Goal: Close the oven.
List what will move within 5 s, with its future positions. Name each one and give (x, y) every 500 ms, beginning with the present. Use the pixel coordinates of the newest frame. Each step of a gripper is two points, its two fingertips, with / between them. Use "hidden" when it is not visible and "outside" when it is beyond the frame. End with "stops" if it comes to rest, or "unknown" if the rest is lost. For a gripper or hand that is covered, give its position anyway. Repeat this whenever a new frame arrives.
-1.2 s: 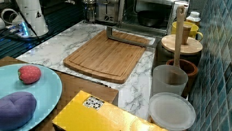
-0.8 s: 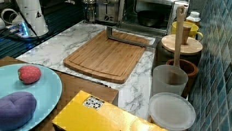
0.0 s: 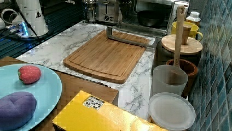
toaster oven glass door: (136, 33) (136, 33) (136, 33) (136, 33) (136, 33) (136, 33) (136, 33) (137, 30) (138, 26) (140, 22) (143, 18)
robot gripper: (124, 17)/(128, 15) (124, 26)/(128, 25) (125, 36)/(129, 35) (126, 40)/(129, 39) (126, 40)/(129, 39) (126, 41)/(129, 40) (125, 41)/(128, 40) (126, 36)/(129, 35) (128, 29)/(130, 28) (130, 21)/(133, 20) (135, 8)/(138, 8)

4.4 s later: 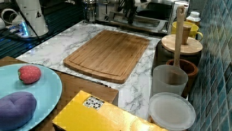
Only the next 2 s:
toaster oven glass door: (140, 23) (142, 18) (144, 16) (145, 15) (146, 14)
robot gripper: (129, 24)/(132, 23) (134, 11)/(137, 10) (137, 3)/(140, 3) outside outside

